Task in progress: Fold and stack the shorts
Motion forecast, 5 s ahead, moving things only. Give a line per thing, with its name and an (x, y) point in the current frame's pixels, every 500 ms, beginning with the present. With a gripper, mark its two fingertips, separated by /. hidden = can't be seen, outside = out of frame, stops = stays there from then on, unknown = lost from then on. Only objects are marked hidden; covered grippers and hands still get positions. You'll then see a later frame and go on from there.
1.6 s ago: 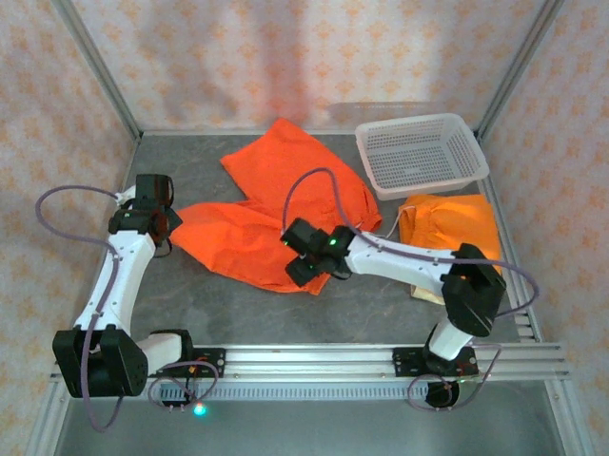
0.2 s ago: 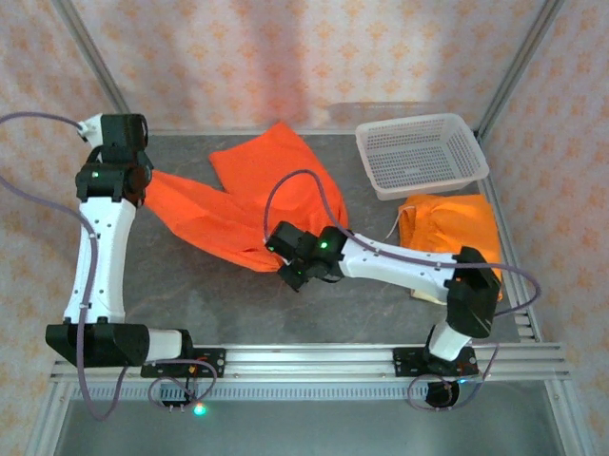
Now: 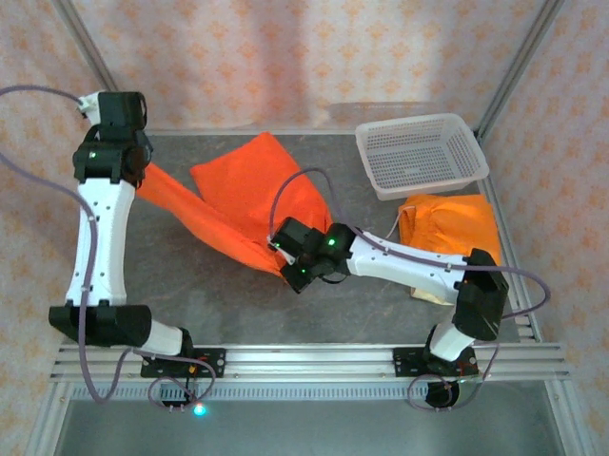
red-orange shorts: (245, 205) (255, 208) (263, 209) (266, 208) (267, 211) (267, 218) (267, 224) (266, 227) (268, 228) (268, 226) (276, 227)
robot's left gripper: (111, 142)/(111, 142) (198, 118)/(198, 118) (218, 113)/(220, 113) (219, 116)/(251, 111) (216, 171)/(246, 159) (204, 218)/(230, 201) (182, 203)/(210, 183) (197, 212)/(227, 194) stops
robot's right gripper: (294, 273)/(294, 273) (319, 268)/(319, 268) (335, 256)/(337, 255) (348, 229)/(373, 231) (301, 232)/(330, 237) (318, 244)/(347, 251) (322, 254)/(351, 259) (343, 264)/(366, 277) (336, 261)/(353, 273) (342, 261)/(346, 263) (354, 242)/(357, 242)

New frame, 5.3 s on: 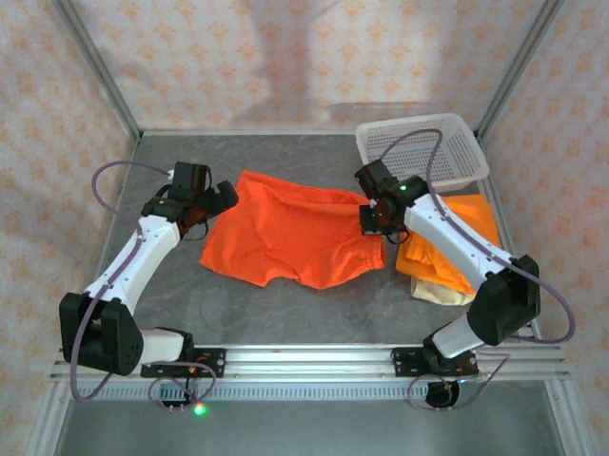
red-orange shorts: (291, 232) (302, 235) (317, 234) (318, 237) (303, 241) (277, 246) (269, 248) stops
robot's left gripper: (197, 211)/(228, 195) (236, 238)/(266, 225) (246, 263)/(276, 252) (289, 281)/(321, 276) (292, 280)/(323, 276) (273, 273)/(304, 268) (202, 256)/(229, 241) (211, 256)/(238, 236) (227, 254)/(254, 235) (232, 259)/(258, 242) (244, 255)/(253, 249)
robot's right gripper: (375, 227)/(377, 227) (383, 231)/(385, 231) (384, 214)/(386, 214) (368, 208)/(370, 208) (318, 202)/(320, 202) (281, 211)/(283, 211) (231, 233)/(259, 231) (271, 183)/(304, 178) (294, 159)/(328, 154) (326, 219)/(361, 206) (309, 223)/(341, 212)

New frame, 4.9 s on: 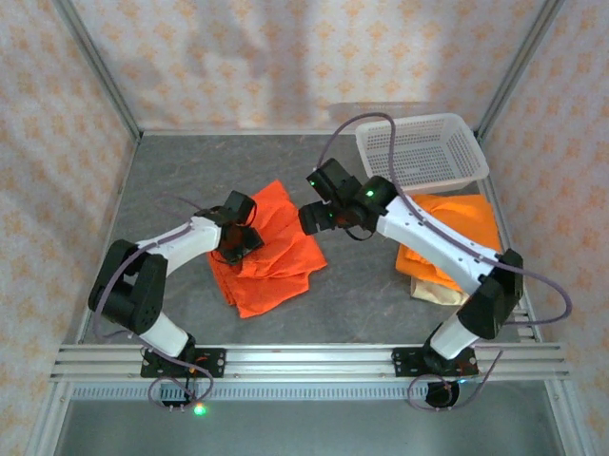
red-orange shorts: (265, 249) (265, 245) (261, 247) (252, 258) (252, 258) (265, 257) (277, 256) (277, 255) (278, 253) (278, 251) (280, 249)
robot's left gripper: (241, 256)/(256, 246) (259, 216)/(259, 216) (237, 226)/(238, 225) (200, 259)/(231, 241) (237, 256)/(265, 238) (293, 251)/(324, 247) (254, 212)/(286, 204) (238, 233)/(267, 223) (231, 208)/(262, 197) (243, 262)/(272, 248) (246, 261)/(273, 246)
robot's right gripper: (310, 220)/(344, 210) (319, 227)/(351, 217) (329, 222)/(362, 215) (319, 230)/(354, 224) (314, 231)/(348, 228) (336, 237)/(371, 234) (331, 234)/(364, 235) (312, 239)/(343, 242) (306, 245)/(336, 249) (300, 242)/(329, 247) (296, 241)/(316, 246)

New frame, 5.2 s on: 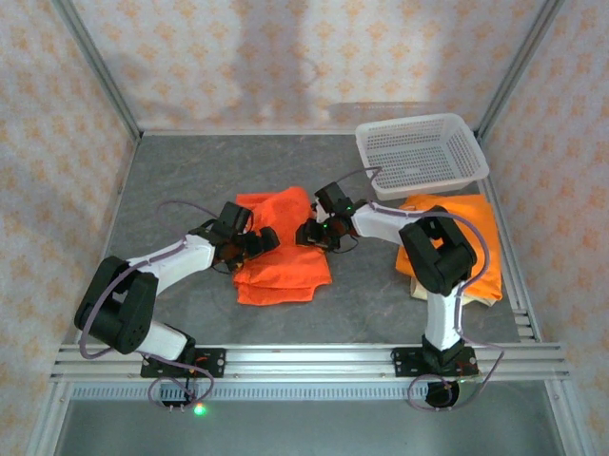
red-orange shorts: (281, 247) (303, 245) (364, 234) (415, 227) (442, 230) (448, 241) stops
robot's left gripper: (246, 259)/(274, 244) (239, 252)/(267, 238) (240, 252)/(268, 237) (242, 252)/(270, 237) (243, 250)/(271, 235) (242, 249)/(270, 235) (239, 245)/(267, 231) (220, 236)/(252, 224) (169, 227)/(205, 217) (170, 226)/(205, 218) (171, 220)/(205, 212)
robot's right gripper: (298, 244)/(310, 247) (329, 244)/(330, 244) (378, 225)/(379, 225) (430, 210)/(430, 210) (479, 215)/(480, 215) (484, 229)/(522, 227) (415, 188)/(442, 208) (406, 189)/(431, 208) (410, 199)/(440, 211) (411, 210)/(441, 218) (407, 208)/(438, 214)

